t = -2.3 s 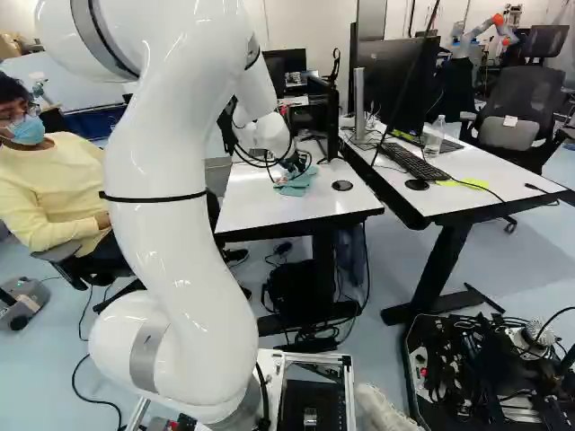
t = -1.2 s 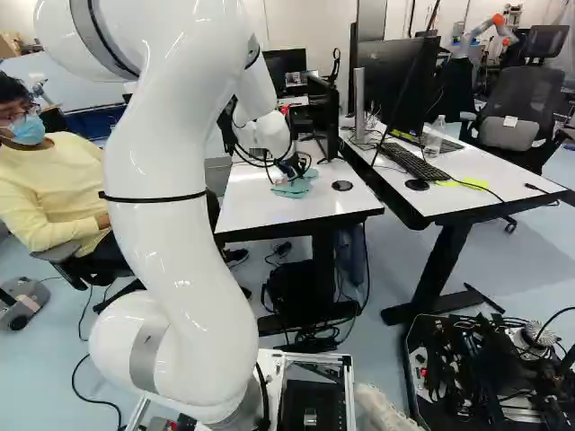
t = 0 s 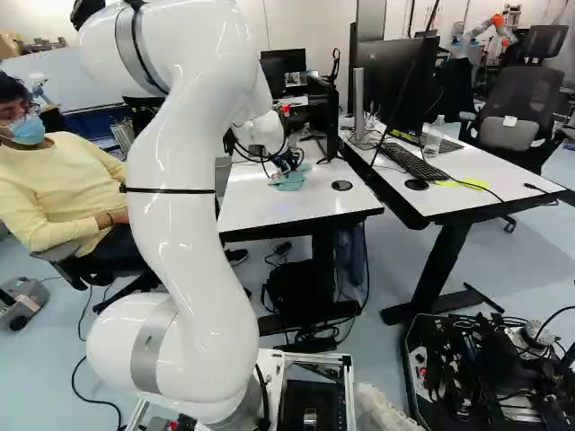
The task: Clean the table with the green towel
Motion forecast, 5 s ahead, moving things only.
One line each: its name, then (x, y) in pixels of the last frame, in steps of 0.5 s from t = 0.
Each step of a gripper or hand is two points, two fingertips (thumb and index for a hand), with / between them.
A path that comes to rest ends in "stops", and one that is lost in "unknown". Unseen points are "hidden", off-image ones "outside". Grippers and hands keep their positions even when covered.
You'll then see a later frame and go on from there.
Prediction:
green towel: (289, 178) (279, 179) (275, 183) (286, 183) (294, 180) (290, 177) (284, 179) (280, 182) (280, 181) (274, 181) (267, 182)
robot's right gripper: (291, 173)/(296, 173) (280, 174)/(285, 174) (279, 179)/(285, 179) (290, 180)/(296, 180) (299, 176)/(304, 176) (292, 172)/(297, 172) (283, 175)/(288, 174) (284, 178)/(289, 178) (283, 171)/(289, 171) (278, 171)/(284, 171) (271, 173)/(277, 173)

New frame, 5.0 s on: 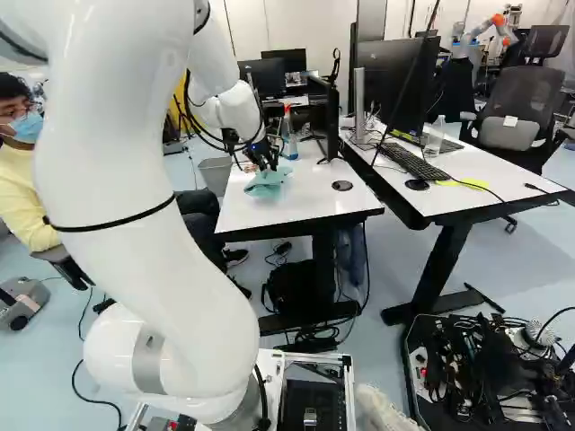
green towel: (267, 182) (262, 184) (256, 186) (252, 190) (249, 197) (245, 203) stops
human hand on the left: outside outside outside outside outside outside (144, 211)/(144, 220) (145, 210)/(143, 220) (146, 210)/(143, 220) (138, 212)/(134, 221) (130, 214)/(126, 223)
human hand on the right: outside outside outside (150, 205)/(154, 213) (148, 205)/(153, 212) (147, 204)/(152, 212) (146, 204)/(151, 212) (146, 204)/(150, 212) (146, 204)/(150, 213) (138, 207)/(139, 215) (129, 209)/(128, 217)
robot's right gripper: (271, 173)/(277, 173) (270, 170)/(276, 170) (264, 173)/(270, 173) (252, 179)/(259, 179) (241, 184)/(248, 184) (233, 184)/(255, 182) (224, 183)/(262, 180) (225, 183)/(263, 180) (228, 184)/(266, 182) (233, 186)/(270, 184) (240, 189)/(277, 188)

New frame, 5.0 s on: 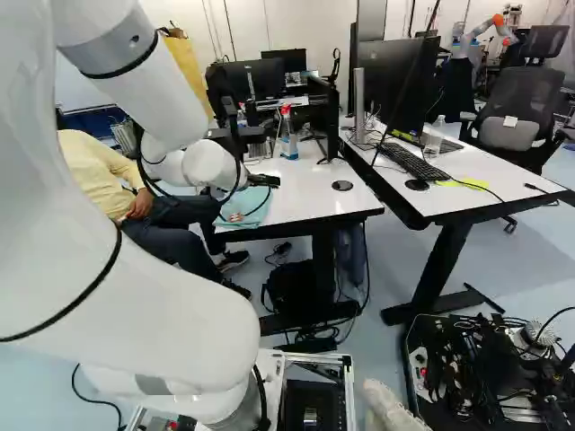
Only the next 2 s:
human hand on the left: (130, 214)/(126, 223) (112, 219)/(112, 229) outside outside (113, 229)/(109, 238)
human hand on the right: (129, 209)/(128, 217) (111, 220)/(110, 229) (103, 228)/(101, 238) (104, 228)/(101, 236) (117, 223)/(116, 230)
robot's right gripper: (240, 189)/(277, 188) (245, 193)/(282, 191) (247, 195)/(286, 195) stops

